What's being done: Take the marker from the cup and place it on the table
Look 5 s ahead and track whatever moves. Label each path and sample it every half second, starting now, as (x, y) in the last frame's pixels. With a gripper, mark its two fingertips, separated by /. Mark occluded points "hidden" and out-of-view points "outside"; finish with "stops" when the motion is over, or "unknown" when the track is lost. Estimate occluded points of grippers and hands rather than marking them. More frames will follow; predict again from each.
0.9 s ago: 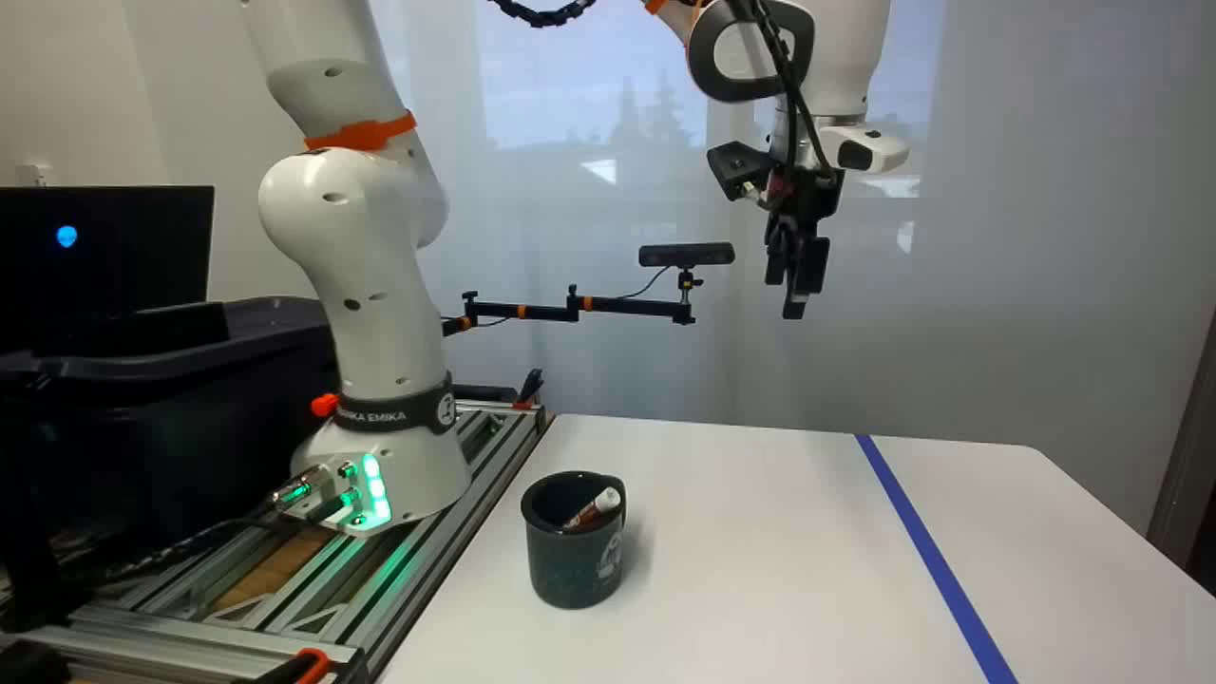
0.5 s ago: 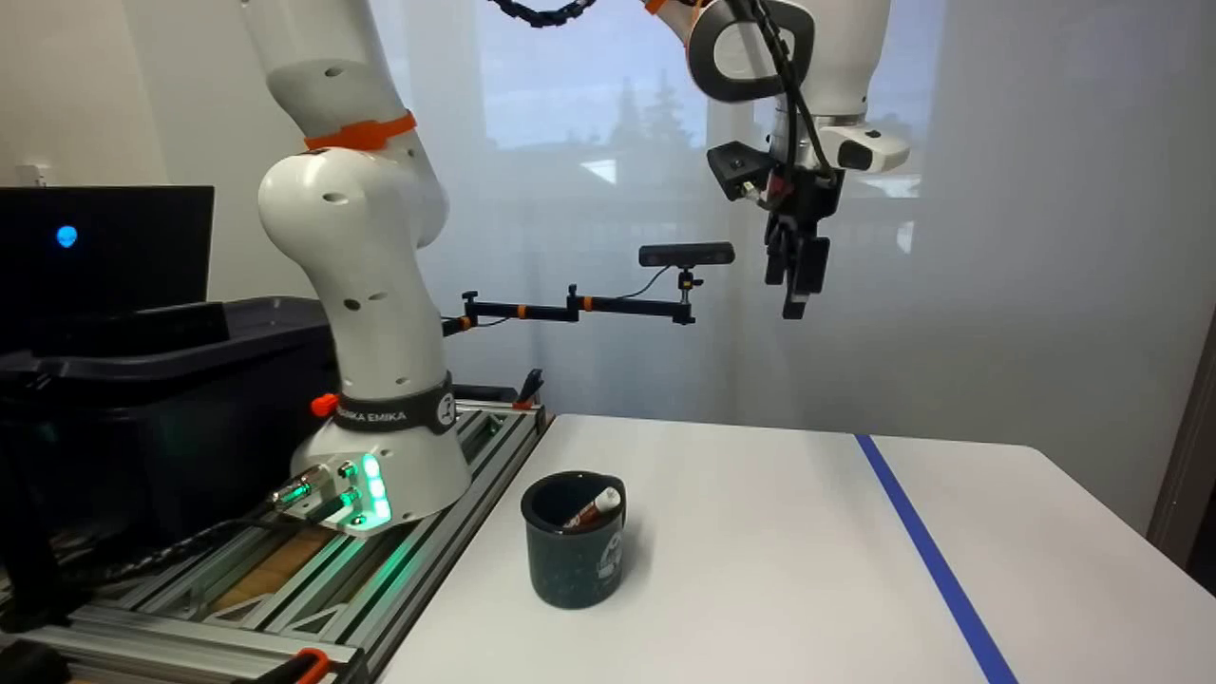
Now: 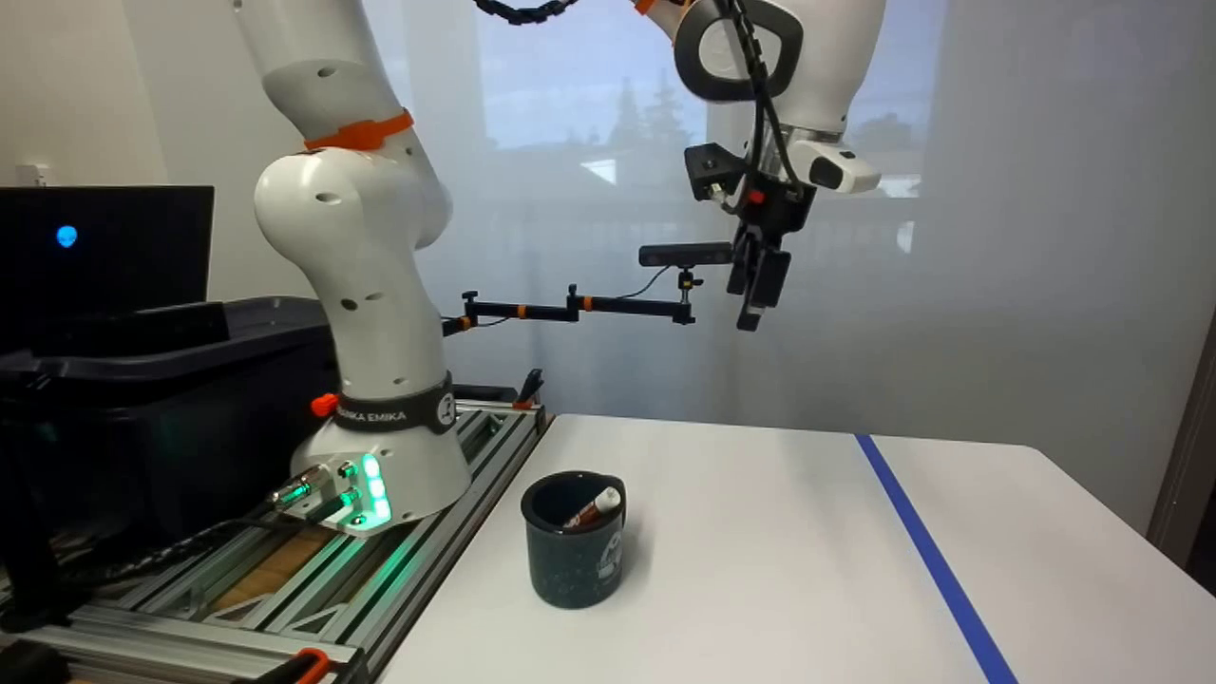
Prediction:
red and white marker: (578, 521) (578, 521) (578, 521) (578, 521) (578, 521) (578, 521) (580, 519) (593, 511) (617, 495) (649, 472) (681, 448)
gripper: (746, 330)/(734, 296) (664, 354)/(663, 325) (626, 408)/(638, 373) (613, 445)/(636, 404) (592, 475)/(622, 430) (582, 512)/(606, 477) (593, 519)/(605, 500) (600, 514)/(608, 501) (616, 467)/(624, 453) (623, 423)/(634, 407) (650, 413)/(662, 394)

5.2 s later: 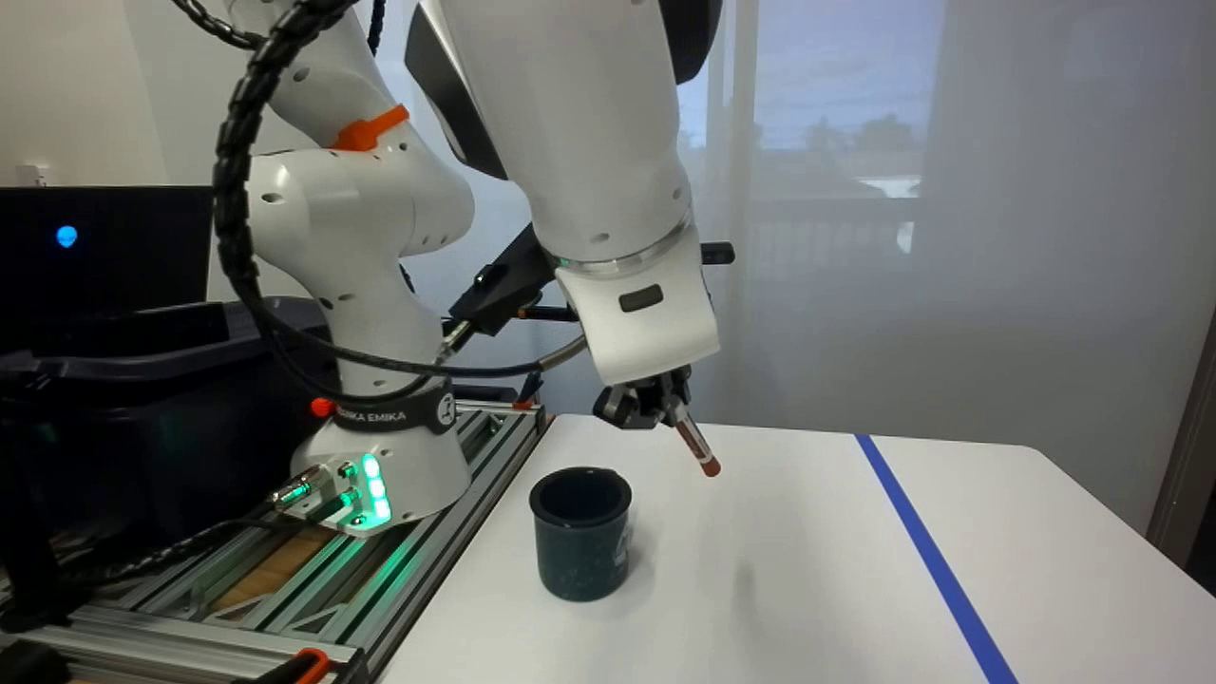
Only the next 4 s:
red and white marker: (693, 439) (675, 467) (657, 500) (659, 526) (670, 548) (682, 569) (684, 576) stops
gripper: (663, 422)/(675, 403) (651, 455)/(662, 438) (645, 490)/(657, 474) (651, 538)/(665, 523) (687, 573)/(698, 559) (724, 582)/(731, 565) (771, 542)/(775, 499) (793, 401)/(771, 372) (743, 348)/(733, 323)

